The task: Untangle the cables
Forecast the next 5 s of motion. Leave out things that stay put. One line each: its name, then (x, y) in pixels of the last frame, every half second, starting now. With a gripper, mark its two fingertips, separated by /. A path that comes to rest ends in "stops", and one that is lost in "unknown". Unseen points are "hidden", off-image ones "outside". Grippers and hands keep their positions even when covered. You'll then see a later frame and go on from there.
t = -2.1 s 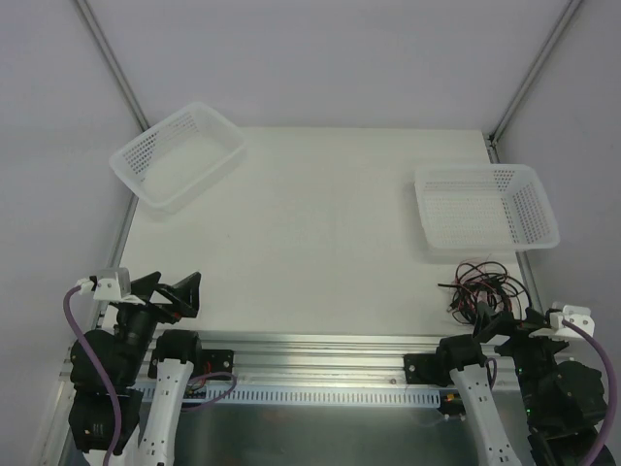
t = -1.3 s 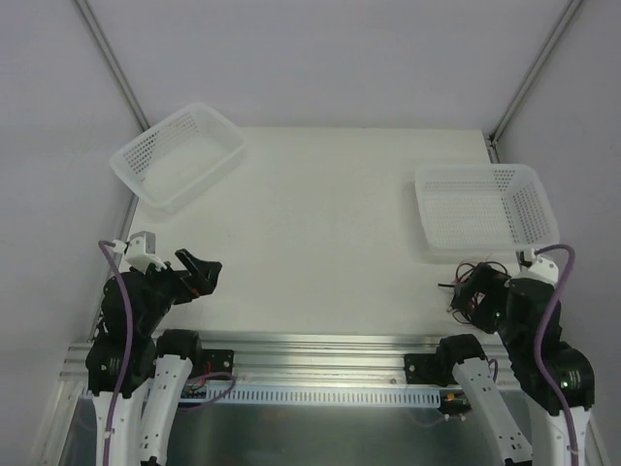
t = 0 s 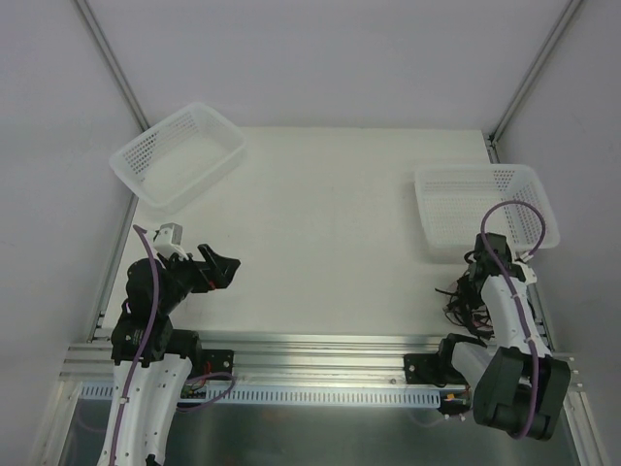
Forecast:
thin black cable: (478, 302) (447, 306) (347, 269) (315, 262) (315, 262) (315, 262) (314, 262) (308, 262) (328, 262) (375, 260) (380, 262)
thick black cable with plugs: (478, 304) (447, 308) (345, 268) (313, 265) (313, 265) (313, 265) (312, 264) (306, 263) (325, 263) (372, 261) (376, 262)
long thick black cable: (475, 303) (442, 307) (342, 271) (310, 269) (310, 269) (310, 269) (309, 269) (304, 268) (324, 268) (371, 267) (375, 268)
thin red wire: (475, 305) (444, 308) (343, 272) (310, 271) (310, 271) (310, 271) (309, 271) (300, 269) (305, 263) (325, 253) (322, 260)
robot's left gripper: (210, 262)/(238, 259) (212, 263)/(239, 260) (214, 264)/(241, 261) (225, 265)/(250, 263) (260, 265)/(285, 272) (293, 238)/(316, 261) (305, 246)/(306, 246) (305, 238)/(306, 238) (275, 195)/(276, 195) (227, 211)/(228, 211) (197, 234)/(198, 234)
robot's right gripper: (466, 294)/(471, 302) (432, 295)/(432, 295) (319, 275)/(319, 275) (295, 284)/(319, 260) (339, 282)/(368, 262) (356, 283)/(386, 273) (343, 279)/(372, 275) (318, 267)/(344, 271) (360, 266)/(360, 266) (406, 261)/(406, 261) (409, 248)/(411, 248)

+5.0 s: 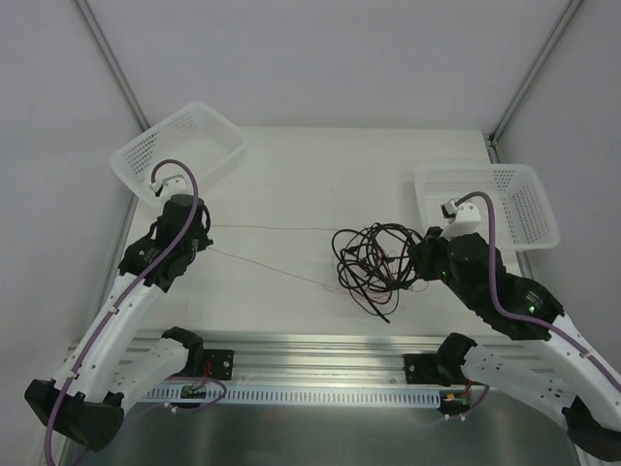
thin black cable: (380, 260) (371, 283) (371, 283) (372, 275) (372, 251) (368, 264) (362, 277) (362, 275) (362, 275) (358, 278) (335, 282)
thick black cable with plugs: (376, 260) (368, 284) (368, 284) (369, 273) (370, 244) (365, 258) (359, 278) (359, 278) (359, 278) (355, 279) (330, 282)
long thick black cable: (376, 267) (366, 290) (366, 290) (367, 278) (368, 249) (363, 262) (356, 279) (356, 279) (356, 279) (352, 280) (328, 283)
thin red wire: (322, 259) (320, 275) (320, 275) (310, 264) (289, 242) (290, 258) (307, 272) (307, 272) (307, 271) (305, 271) (291, 270)
robot's left gripper: (197, 233)/(198, 232) (219, 238)/(219, 238) (223, 238)/(223, 238) (203, 226)/(204, 226) (148, 216)/(149, 215) (160, 241)/(160, 240) (201, 245)/(228, 238) (259, 260)/(287, 260) (309, 272)/(338, 272) (317, 283)/(319, 283) (289, 275)/(290, 275)
robot's right gripper: (410, 248)/(412, 248) (379, 268)/(406, 264) (336, 280)/(360, 271) (356, 278)/(359, 278) (387, 229)/(387, 229) (371, 254)/(371, 254) (334, 263)/(355, 257) (381, 262)/(403, 264) (384, 255)/(407, 254) (382, 250)/(405, 246) (362, 255)/(382, 249)

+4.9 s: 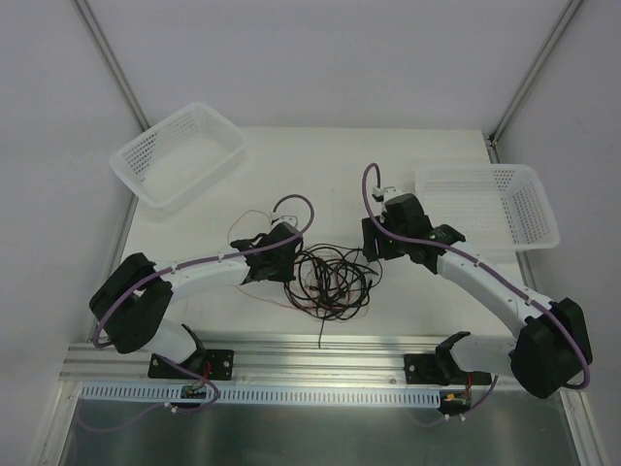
thin black cable: (336, 282) (332, 282) (337, 259) (343, 235) (357, 208) (395, 177) (405, 195) (392, 253) (388, 278) stops
thick black cable with plugs: (330, 282) (327, 283) (326, 279) (325, 275) (327, 273) (328, 274) (317, 271) (297, 263) (288, 260) stops
long thick black cable: (328, 282) (325, 284) (323, 280) (320, 276) (322, 274) (322, 274) (309, 271) (287, 264) (277, 261) stops
thin red wire: (291, 270) (290, 270) (289, 266) (287, 261) (287, 259) (287, 259) (279, 256) (265, 251) (258, 249) stops
robot's left gripper: (290, 275)/(291, 275) (286, 274)/(287, 274) (263, 259)/(287, 259) (262, 251)/(291, 252) (280, 264)/(306, 267) (287, 279)/(307, 278) (279, 270)/(281, 269) (245, 256)/(253, 254) (227, 229)/(257, 228) (214, 235)/(246, 240) (214, 237)/(246, 243)
robot's right gripper: (364, 252)/(385, 247) (366, 260)/(366, 260) (364, 206)/(364, 206) (363, 179)/(363, 179) (390, 132)/(390, 132) (429, 100)/(429, 100) (511, 135)/(511, 135) (407, 237)/(407, 237) (404, 282)/(416, 282) (394, 283)/(409, 282) (390, 274)/(418, 276)

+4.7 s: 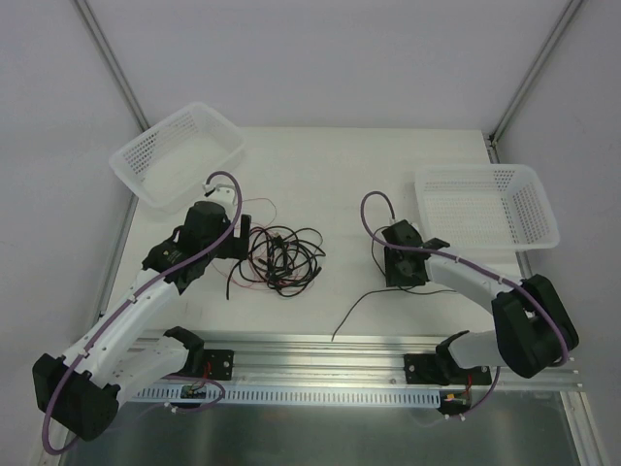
thin black cable: (390, 275) (390, 275) (392, 275) (379, 273) (367, 270) (377, 240) (400, 227) (439, 201) (454, 200) (453, 212) (452, 216)
robot's right gripper: (392, 283)/(408, 282) (391, 278)/(419, 282) (394, 282)/(417, 287) (400, 283)/(404, 284) (371, 280)/(371, 280) (391, 211)/(391, 211) (419, 214)/(419, 214) (499, 164)/(499, 164) (522, 191)/(522, 191) (520, 199)/(534, 217) (414, 198)/(437, 200)

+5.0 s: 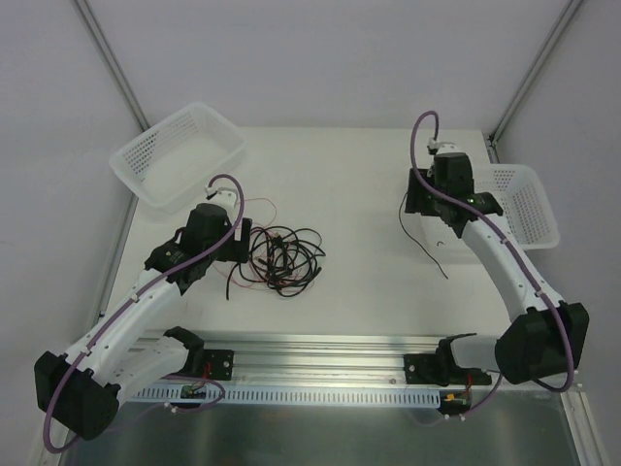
thin black cable: (452, 216) (452, 216) (450, 216) (459, 215) (468, 214) (473, 211) (472, 203) stops
thick black cable with plugs: (288, 260) (288, 260) (288, 260) (288, 260) (288, 260) (288, 260) (288, 260) (288, 260) (288, 260) (288, 260) (292, 247)
robot's left gripper: (214, 239)/(245, 245) (213, 239)/(245, 245) (213, 239)/(245, 245) (213, 239)/(245, 245) (213, 239)/(245, 245) (213, 239)/(245, 245) (215, 239)/(247, 246) (223, 245)/(256, 253) (226, 255)/(259, 260) (231, 257)/(261, 260) (232, 259)/(244, 259)
robot's right gripper: (409, 203)/(431, 204) (394, 234)/(412, 228) (402, 230)/(402, 230) (432, 161)/(432, 161) (489, 177)/(489, 177) (463, 207)/(464, 208) (449, 188)/(472, 203) (356, 222)/(386, 228) (308, 245)/(334, 254) (305, 254)/(312, 257) (310, 242)/(310, 242)

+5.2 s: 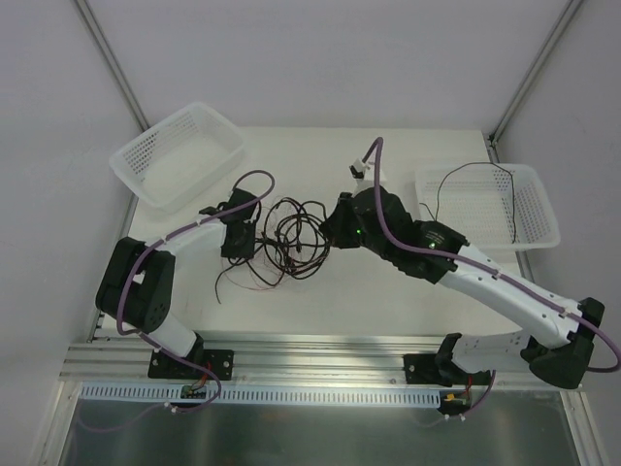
thick black cable with plugs: (294, 240) (310, 235) (312, 242) (311, 260) (303, 268) (302, 271) (317, 282) (346, 281) (377, 262) (402, 274) (432, 282)
long thick black cable: (282, 248) (294, 244) (295, 248) (296, 252) (293, 252) (293, 252) (293, 252) (297, 255) (308, 263) (306, 255) (292, 245)
thin red wire: (261, 248) (268, 242) (269, 243) (269, 245) (266, 244) (266, 244) (266, 244) (268, 245) (282, 249) (276, 244) (257, 237)
robot's left gripper: (234, 256)/(245, 257) (251, 243)/(262, 243) (244, 236)/(254, 237) (271, 235)/(279, 238) (269, 232)/(277, 237) (270, 236)/(277, 240) (251, 225)/(277, 238) (236, 223)/(266, 231) (277, 249)/(307, 250) (301, 263)/(319, 265) (264, 247)/(268, 246)
robot's right gripper: (323, 226)/(323, 226) (366, 215)/(366, 215) (371, 244)/(372, 244) (343, 253)/(365, 249) (314, 269)/(338, 259) (291, 272)/(309, 260) (308, 272)/(308, 271) (345, 271)/(345, 271) (377, 234)/(377, 234) (379, 247)/(379, 247) (433, 245)/(434, 245)

